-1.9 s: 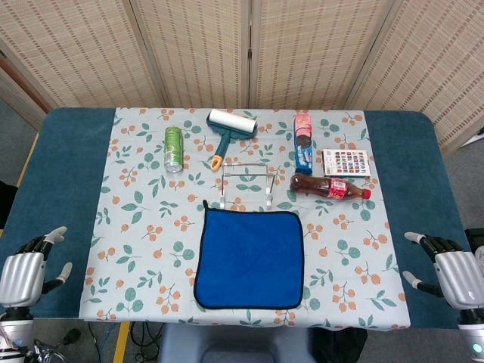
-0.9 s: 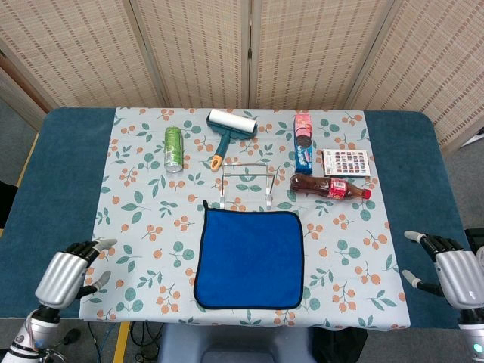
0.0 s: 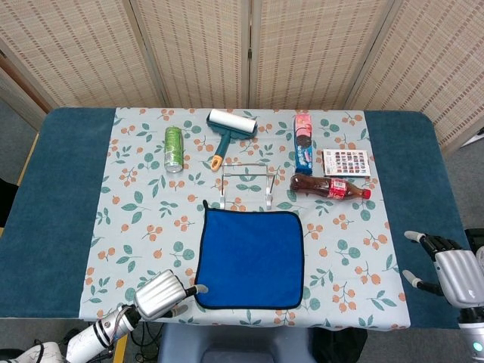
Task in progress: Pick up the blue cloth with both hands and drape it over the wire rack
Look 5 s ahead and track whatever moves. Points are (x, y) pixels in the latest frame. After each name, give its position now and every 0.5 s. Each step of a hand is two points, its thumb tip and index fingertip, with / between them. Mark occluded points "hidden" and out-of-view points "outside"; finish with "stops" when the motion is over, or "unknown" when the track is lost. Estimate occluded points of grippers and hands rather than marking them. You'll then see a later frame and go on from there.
left robot hand: (186, 308)/(206, 290) (194, 307)/(208, 295) (199, 306)/(208, 299) (200, 305)/(206, 300) (202, 303)/(205, 301) stops
right robot hand: (404, 271)/(405, 234) (407, 272)/(409, 234) (410, 273)/(412, 235) (411, 273)/(414, 235) (411, 272)/(413, 236) (358, 285)/(347, 253) (306, 302)/(292, 285) (301, 305)/(290, 292) (298, 305)/(288, 296) (294, 302)/(287, 295) (289, 298)/(284, 293)

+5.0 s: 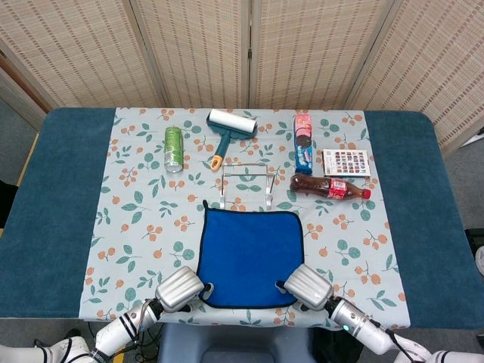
blue cloth with grey underside: (250, 259) (250, 258) (250, 253) (251, 240) (251, 226) (252, 215) (251, 202) (245, 186) (241, 175) (241, 169) (237, 175)
left robot hand: (202, 300)/(205, 298) (201, 298)/(204, 296) (203, 283)/(206, 281) (213, 248)/(214, 244) (220, 215)/(222, 209) (222, 195)/(224, 190) (216, 176)/(218, 171) (200, 149)/(201, 144) (191, 137)/(191, 131) (192, 134)/(192, 128) (194, 141)/(196, 120)
right robot hand: (289, 298)/(284, 293) (286, 293)/(283, 290) (284, 284)/(281, 282) (284, 257)/(278, 252) (290, 230)/(285, 222) (295, 214)/(292, 204) (297, 197)/(295, 189) (288, 173)/(287, 166) (284, 157)/(284, 150) (286, 146)/(286, 139) (284, 157)/(276, 106)

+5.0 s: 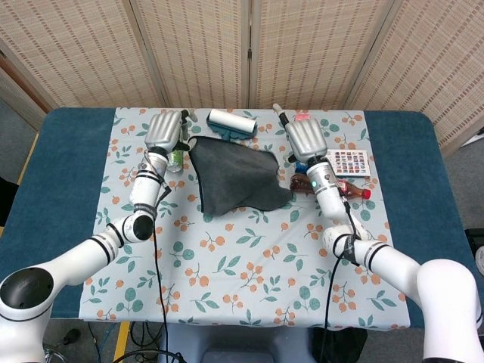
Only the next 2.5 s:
blue cloth with grey underside: (237, 175) (240, 184) (241, 189) stops
left robot hand: (194, 141)/(196, 120) (195, 150)/(190, 112) (180, 159)/(171, 111) (137, 186)/(129, 136) (91, 231)/(79, 182) (73, 258)/(56, 209)
right robot hand: (284, 157)/(276, 106) (292, 162)/(284, 112) (307, 175)/(301, 131) (341, 203)/(335, 172) (379, 233)/(373, 213) (396, 256)/(396, 240)

